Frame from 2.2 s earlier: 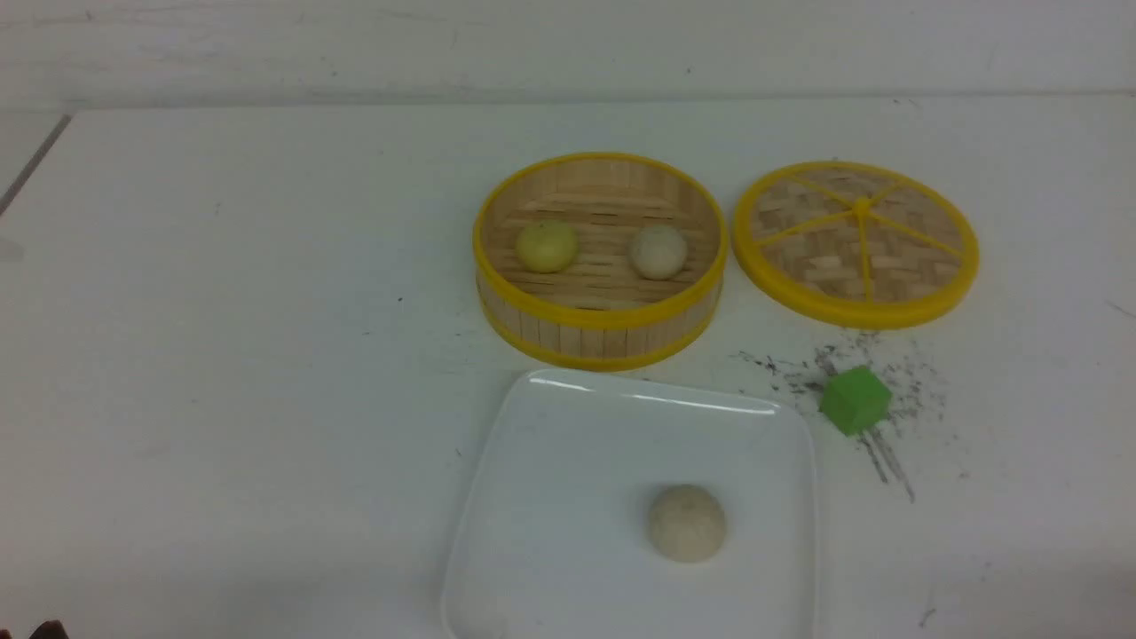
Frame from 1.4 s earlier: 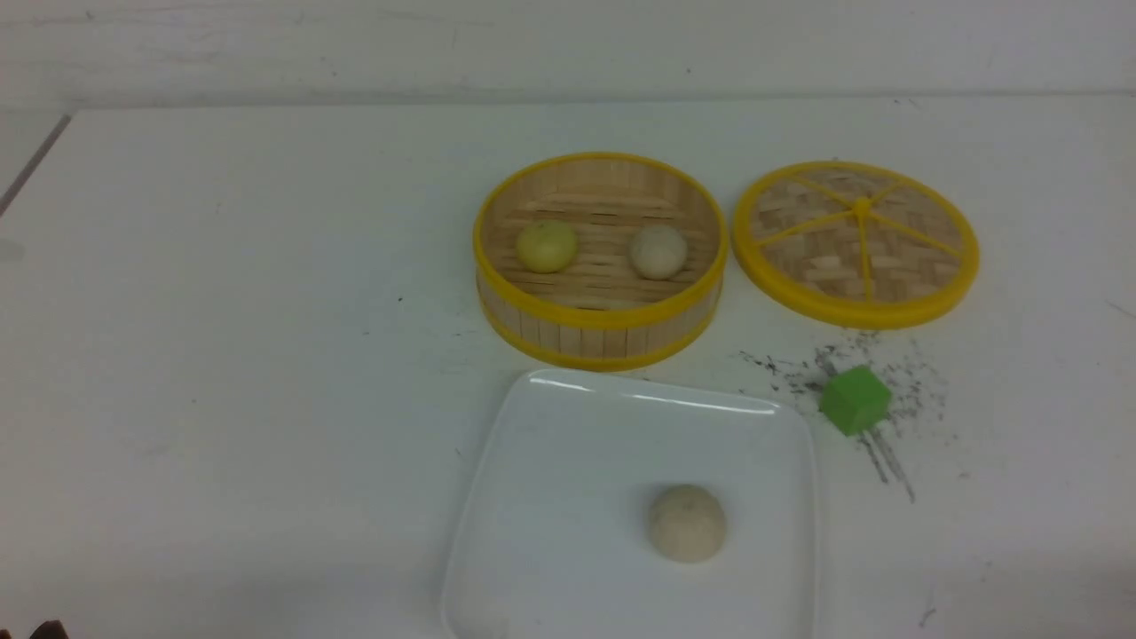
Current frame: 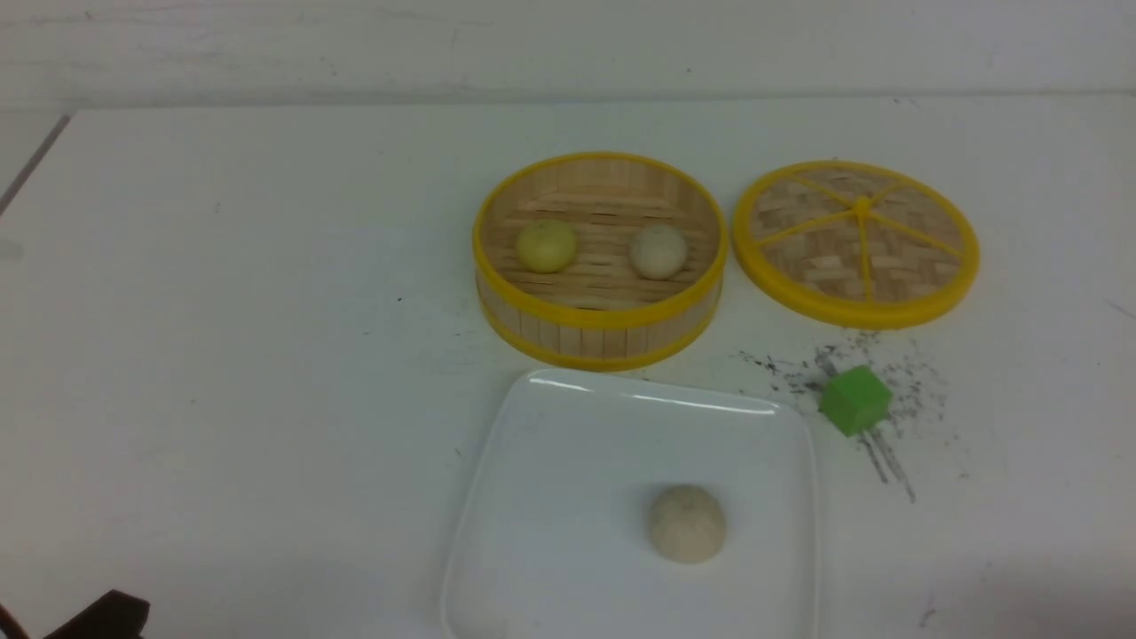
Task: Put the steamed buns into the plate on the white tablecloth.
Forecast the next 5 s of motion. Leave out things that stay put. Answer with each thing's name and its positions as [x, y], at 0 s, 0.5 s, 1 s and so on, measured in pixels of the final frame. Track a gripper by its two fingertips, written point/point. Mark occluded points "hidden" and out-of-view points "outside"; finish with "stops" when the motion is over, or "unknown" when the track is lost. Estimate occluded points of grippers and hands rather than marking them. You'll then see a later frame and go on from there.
white steamed bun: [659, 250] [659, 250] [659, 250] [659, 250] [659, 251] [672, 228] [754, 210] [774, 567] [747, 596] [721, 624] [717, 628]
robot's left gripper: outside/[122, 611] [31, 502]/[32, 501] [151, 637]/[152, 637] [153, 602]/[157, 601] [151, 603]/[159, 600] [150, 604]/[160, 600] [148, 605]/[161, 600] [141, 606]/[158, 600] [137, 606]/[159, 598] [144, 524]/[194, 505] [375, 292]/[426, 282]
robot's right gripper: outside outside [1010, 402]/[1019, 402] [684, 262]/[715, 248] [638, 250]/[683, 228] [661, 219]/[664, 218] [769, 161]/[773, 160] [767, 570]/[772, 567] [694, 619]/[734, 587] [817, 510]/[832, 494] [1103, 521]/[1103, 521]

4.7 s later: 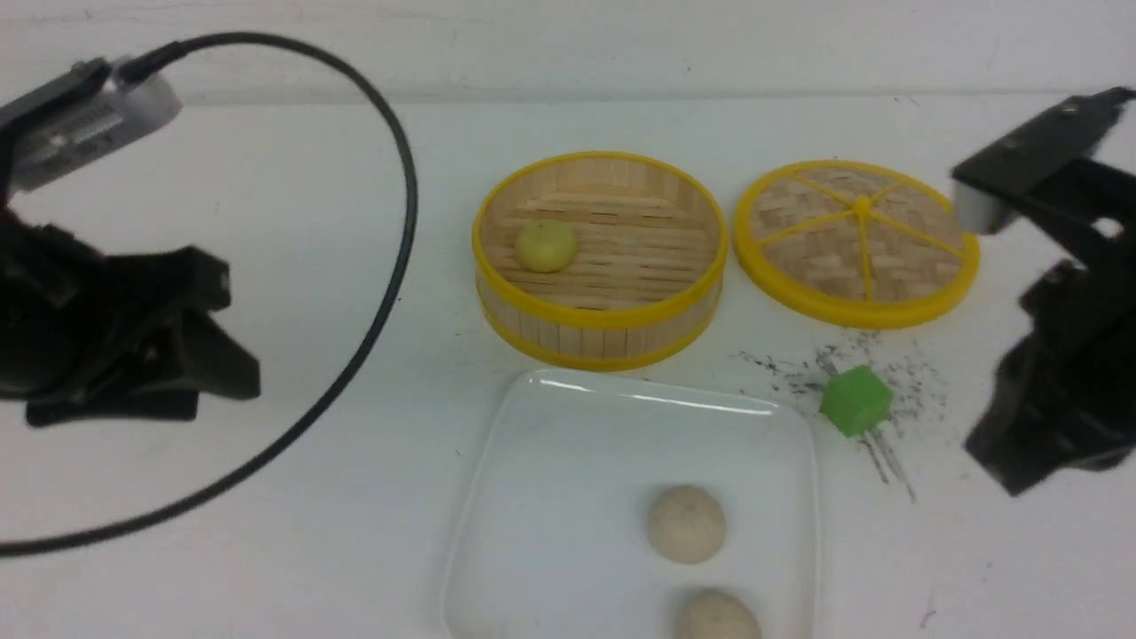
yellow steamed bun: [547, 245] [547, 245] [547, 245] [548, 247] [546, 215] [534, 183] [543, 371] [567, 495] [570, 508] stops
robot's left gripper: [187, 405]/[245, 385] [453, 240]/[501, 233] [511, 208]/[554, 208] [534, 237]/[573, 235] [561, 245]/[563, 245] [523, 55]/[525, 54] [558, 435]/[562, 436] [560, 474]/[595, 483] [569, 337]/[641, 349] [580, 314]/[603, 319] [565, 316]/[565, 316]
robot's right gripper: [961, 453]/[961, 453] [1103, 547]/[1103, 547] [1073, 514]/[1075, 514] [1061, 497]/[1063, 496] [1052, 521]/[1055, 519] [1050, 520]/[1054, 517] [1047, 527]/[1053, 522] [1047, 529]/[1054, 523] outside outside outside

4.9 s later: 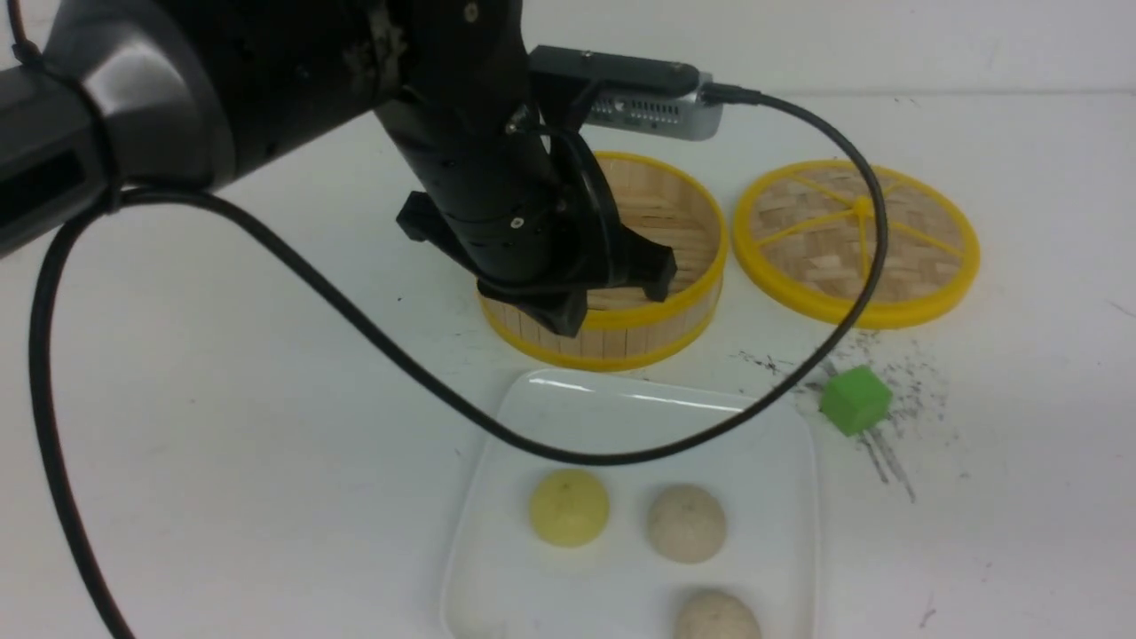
robot's left gripper: [573, 319]/[574, 319] [553, 316]/[554, 317] [548, 314]/[550, 315] [501, 253]/[505, 254] [200, 144]/[203, 145] [208, 435]/[210, 436] [271, 514]/[274, 515] [236, 507]/[240, 508] [34, 635]/[42, 634] outside outside

